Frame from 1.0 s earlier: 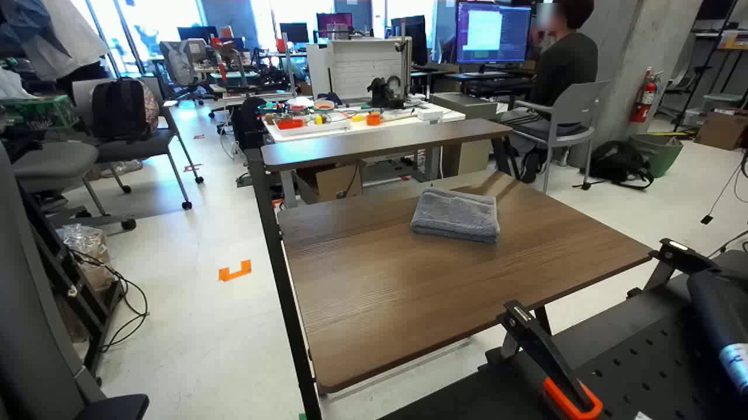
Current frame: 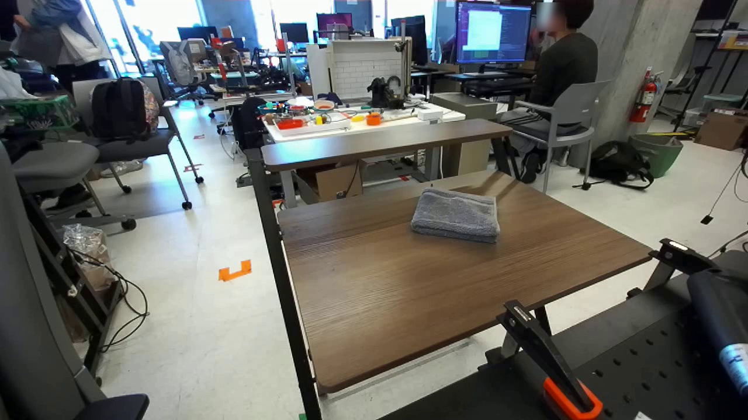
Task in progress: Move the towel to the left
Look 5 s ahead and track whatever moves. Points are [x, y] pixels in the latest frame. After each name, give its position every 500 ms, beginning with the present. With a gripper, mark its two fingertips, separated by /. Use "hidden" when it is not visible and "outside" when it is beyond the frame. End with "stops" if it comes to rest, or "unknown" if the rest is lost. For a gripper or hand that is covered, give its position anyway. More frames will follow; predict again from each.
folded gray towel: [456, 216] [456, 216] [456, 216] [456, 216] [456, 216] [456, 216] [456, 216] [456, 216] [455, 216] [445, 219] [433, 224]
gripper: outside outside [535, 60]/[457, 60] [523, 122]/[463, 124] [510, 163]/[460, 165] [509, 189]/[463, 191] [508, 190]/[464, 192] [497, 196]/[453, 193] [490, 210]/[449, 205] [481, 223]/[441, 218] [462, 231]/[421, 227]

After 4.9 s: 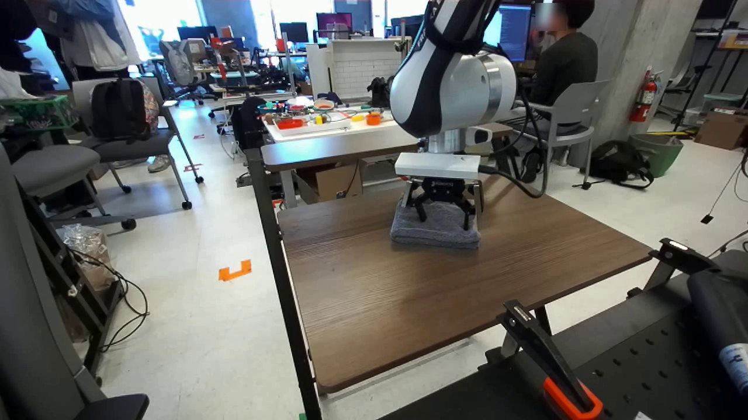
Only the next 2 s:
folded gray towel: [436, 223] [411, 232] [388, 243] [380, 245] [373, 246]
gripper: [465, 230]/[424, 226] [441, 242]/[399, 240] [420, 256]/[376, 255] [409, 249]/[364, 245] [415, 251]/[366, 247]

